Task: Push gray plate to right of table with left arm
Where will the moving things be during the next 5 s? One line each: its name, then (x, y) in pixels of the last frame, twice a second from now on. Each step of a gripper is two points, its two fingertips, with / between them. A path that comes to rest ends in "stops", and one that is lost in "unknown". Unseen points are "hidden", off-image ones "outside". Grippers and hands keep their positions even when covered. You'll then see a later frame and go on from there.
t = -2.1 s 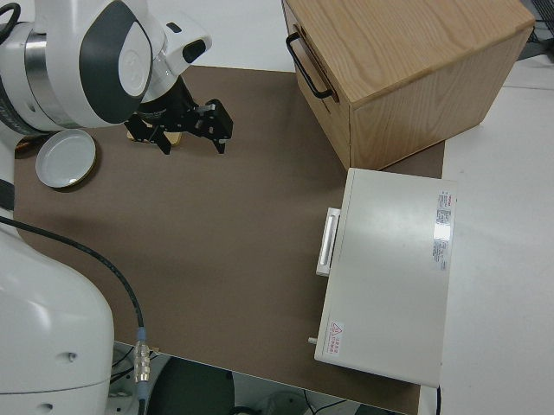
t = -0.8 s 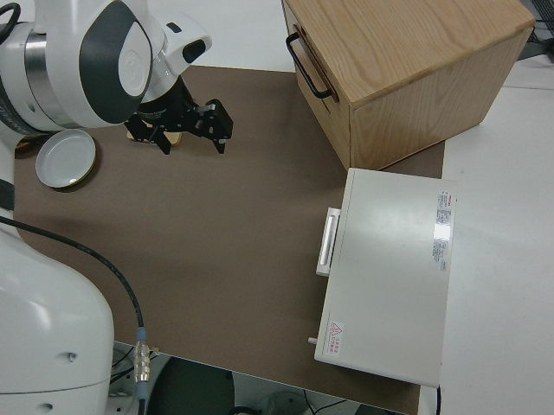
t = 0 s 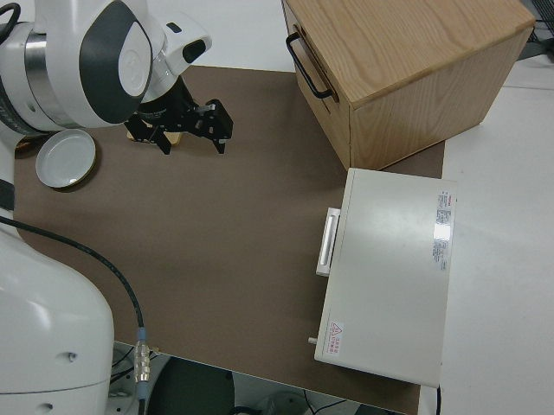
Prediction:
gray plate: (66, 158) (66, 158) (66, 158) (66, 158) (66, 158) (66, 158) (66, 158) (67, 158) (75, 161) (85, 164) (105, 171)
left gripper: outside outside outside (5, 176)/(32, 160) (15, 181)/(41, 164) (26, 187)/(52, 169) (35, 186)/(54, 173) (43, 182)/(50, 177) (52, 183)/(57, 180) (62, 187)/(66, 183) (82, 195)/(87, 191)

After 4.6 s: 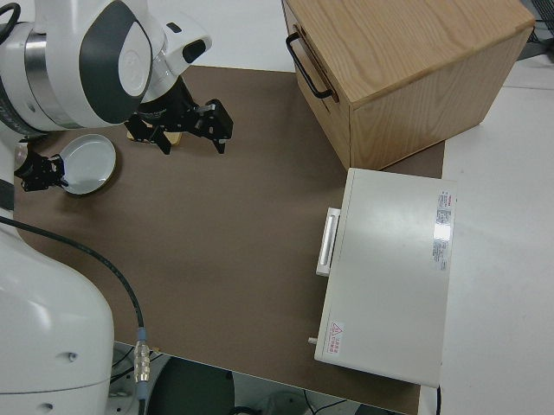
gray plate: (87, 164) (109, 172) (132, 180) (154, 188) (173, 193) (192, 198) (207, 203) (211, 205) (216, 207) stops
left gripper: (64, 188)/(68, 184) (87, 196)/(91, 193) (110, 205)/(114, 202) (133, 214)/(137, 210) (152, 220)/(156, 216) (171, 226)/(175, 222) (184, 231)/(190, 226) (185, 236)/(196, 226) (185, 241)/(202, 225) (159, 227)/(182, 211) (116, 200)/(146, 187)

